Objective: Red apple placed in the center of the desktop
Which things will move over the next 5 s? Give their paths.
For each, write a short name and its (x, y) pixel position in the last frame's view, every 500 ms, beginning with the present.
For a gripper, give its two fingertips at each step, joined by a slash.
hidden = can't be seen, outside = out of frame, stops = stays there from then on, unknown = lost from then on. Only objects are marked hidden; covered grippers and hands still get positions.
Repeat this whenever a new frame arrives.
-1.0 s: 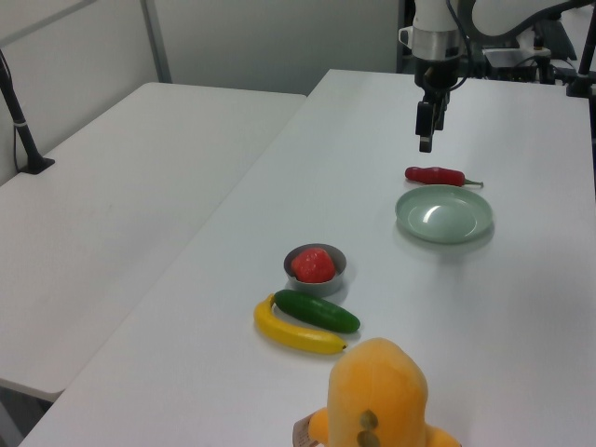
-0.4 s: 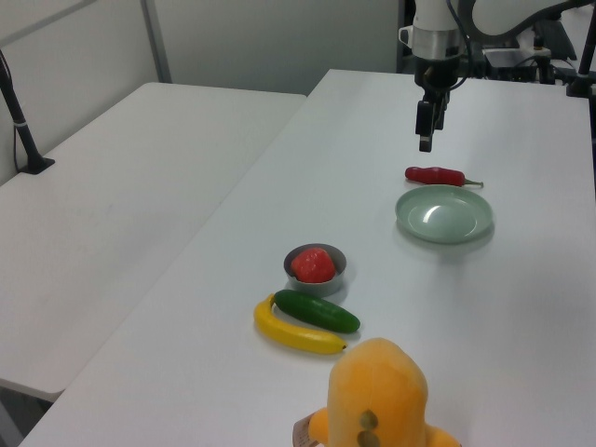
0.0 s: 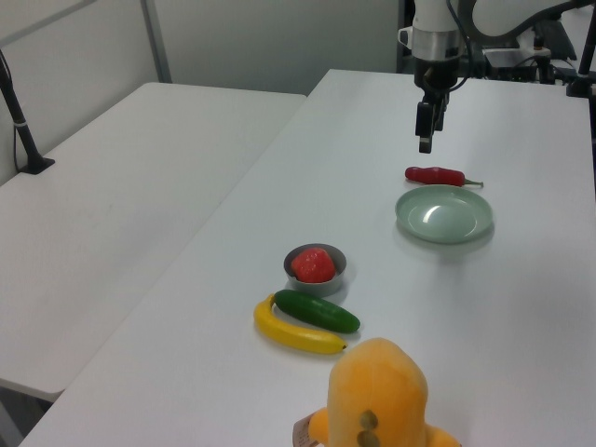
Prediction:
red apple: (314, 267) (314, 267) (314, 267) (314, 267) (314, 267) (315, 268) (314, 265) (307, 253) (317, 215) (341, 176) (371, 169)
gripper: (436, 132)/(426, 152) (412, 158)/(405, 180) (366, 193)/(374, 217) (319, 231)/(330, 259) (306, 243)/(318, 273) (304, 259)/(314, 284) (304, 261)/(313, 285) (300, 253)/(304, 277) (299, 203)/(300, 225) (332, 161)/(329, 180) (366, 162)/(362, 181)

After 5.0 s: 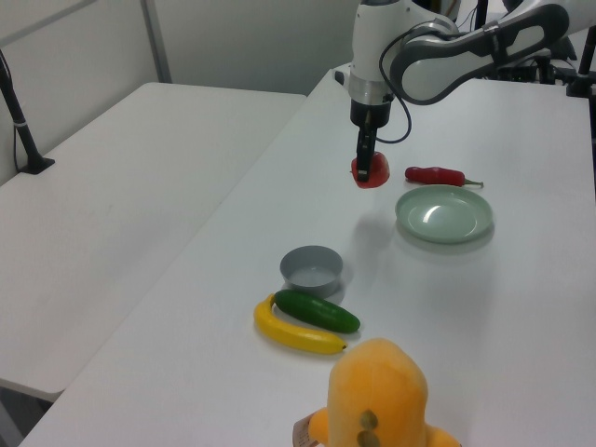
red apple: (371, 170) (390, 166) (383, 179) (382, 181) (385, 182) (385, 184) stops
gripper: (366, 162)/(362, 181) (385, 157)/(382, 176) (381, 170)/(377, 189) (378, 173)/(375, 191) (378, 173)/(375, 192) (378, 167)/(373, 192) (374, 137)/(368, 162) (415, 99)/(402, 119) (440, 95)/(425, 112) (439, 101)/(424, 117) (440, 105)/(427, 121)

